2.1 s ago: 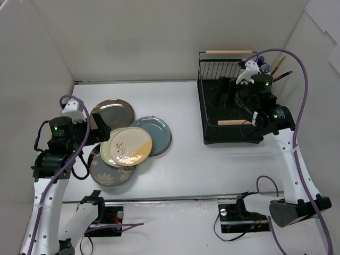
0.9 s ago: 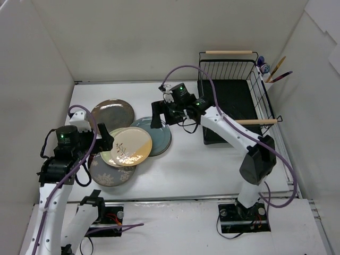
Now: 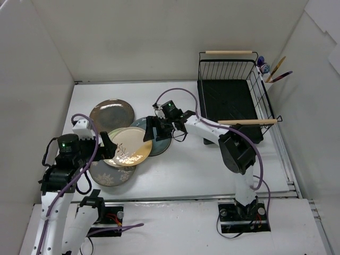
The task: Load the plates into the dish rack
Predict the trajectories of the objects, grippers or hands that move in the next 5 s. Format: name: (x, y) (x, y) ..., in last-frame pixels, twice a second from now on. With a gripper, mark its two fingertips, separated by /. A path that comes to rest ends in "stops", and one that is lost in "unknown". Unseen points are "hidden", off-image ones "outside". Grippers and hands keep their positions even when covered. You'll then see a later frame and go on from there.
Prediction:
cream and yellow plate: (131, 147) (131, 147) (129, 147) (129, 147) (133, 145) (139, 139) (147, 130) (157, 115) (180, 89) (223, 73) (251, 77)
robot's left gripper: (95, 147)/(115, 145) (95, 147)/(116, 145) (96, 147)/(116, 145) (96, 146)/(117, 144) (97, 146)/(118, 145) (97, 146)/(118, 144) (98, 145)/(118, 143) (98, 145)/(118, 143) (98, 145)/(119, 143) (100, 144)/(120, 142) (102, 143)/(122, 141)
robot's right gripper: (144, 141)/(156, 140) (141, 142)/(150, 142) (141, 143)/(144, 143) (141, 141)/(144, 142) (145, 138)/(148, 138) (149, 131)/(151, 130) (154, 122)/(157, 121) (163, 110)/(165, 109) (181, 82)/(184, 79) (230, 66)/(234, 64) (256, 75)/(260, 74)

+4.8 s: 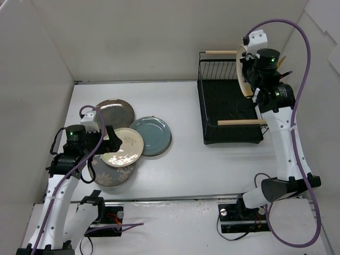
cream and yellow plate: (246, 71) (256, 84) (260, 94) (263, 97) (263, 102) (262, 106) (262, 108) stops
robot's right gripper: (250, 67)/(254, 66) (260, 82)/(264, 81) (266, 87)/(270, 86) (269, 92)/(273, 91) (267, 95)/(270, 94) (265, 101)/(269, 100) (266, 102)/(270, 102) (268, 102)/(276, 102) (267, 100)/(282, 99) (252, 79)/(272, 77) (178, 90)/(191, 83)

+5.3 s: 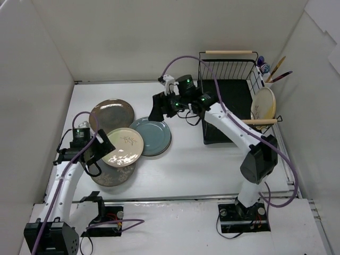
cream and green plate: (122, 147) (122, 147) (122, 147) (123, 146) (125, 144) (124, 143) (124, 144) (124, 142) (126, 137) (138, 124) (169, 96)
robot's left gripper: (98, 158)/(113, 148) (103, 166)/(111, 159) (104, 165)/(110, 159) (107, 160)/(109, 158) (109, 158)/(110, 157) (109, 160)/(110, 159) (109, 160)/(110, 159) (111, 160)/(112, 159) (109, 157)/(113, 154) (98, 146)/(112, 137) (92, 147)/(110, 137)
robot's right gripper: (150, 118)/(160, 113) (141, 128)/(149, 126) (138, 136)/(147, 135) (136, 141)/(145, 141) (136, 140)/(142, 140) (137, 139)/(139, 139) (136, 140)/(139, 140) (132, 140)/(133, 140) (132, 137)/(133, 137) (141, 123)/(142, 122) (167, 87)/(169, 86)

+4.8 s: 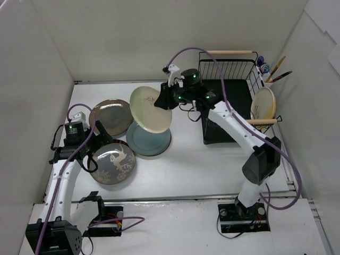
cream and green plate: (151, 110) (192, 79) (235, 79) (253, 86) (259, 92) (260, 99) (262, 103) (260, 107) (259, 109) stops
robot's left gripper: (93, 147)/(111, 137) (92, 147)/(110, 138) (95, 148)/(112, 139) (96, 142)/(114, 135) (99, 141)/(117, 135) (100, 141)/(118, 135) stops
robot's right gripper: (155, 104)/(157, 103) (195, 73)/(198, 72) (240, 69)/(243, 68) (254, 80)/(257, 80) (259, 87)/(262, 87) (261, 94)/(264, 93) (263, 96)/(266, 95) (260, 102)/(263, 101) (259, 104)/(262, 104) (259, 103)/(264, 102) (259, 100)/(270, 100)

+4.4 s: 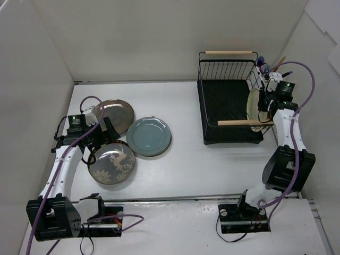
robot's left gripper: (102, 142)/(119, 136) (102, 142)/(119, 136) (102, 142)/(119, 136) (102, 142)/(119, 136) (104, 146)/(120, 140) (118, 137)/(130, 133) (122, 137)/(133, 133) (124, 139)/(133, 135) (128, 139)/(132, 138) stops
robot's right gripper: (259, 104)/(263, 104) (258, 101)/(268, 101) (261, 94)/(276, 93) (238, 79)/(254, 77) (167, 101)/(178, 95) (153, 122)/(161, 119) (157, 128)/(166, 126) (160, 133)/(169, 132) (161, 135)/(170, 135) stops

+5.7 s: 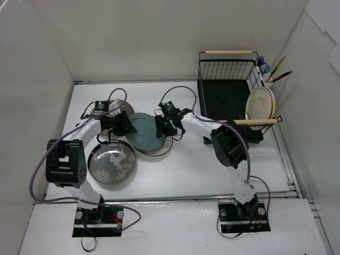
teal plate: (145, 132) (145, 132) (143, 133) (142, 130) (144, 114) (148, 110) (148, 109) (148, 111) (151, 110) (154, 103) (155, 97)
robot's left gripper: (133, 133)/(137, 132) (135, 134)/(136, 133) (133, 133)/(134, 132) (130, 131)/(131, 130) (132, 114)/(133, 114) (136, 113)/(137, 113) (136, 111)/(137, 111) (136, 116)/(140, 115) (132, 119)/(138, 117) (116, 125)/(126, 121) (113, 132)/(124, 128)
robot's right gripper: (157, 137)/(165, 136) (156, 138)/(164, 137) (153, 138)/(162, 137) (154, 125)/(165, 124) (160, 117)/(170, 116) (156, 117)/(164, 115) (158, 116)/(159, 116) (158, 117)/(159, 116) (161, 114)/(162, 114) (163, 114)/(166, 113) (171, 90)/(173, 89)

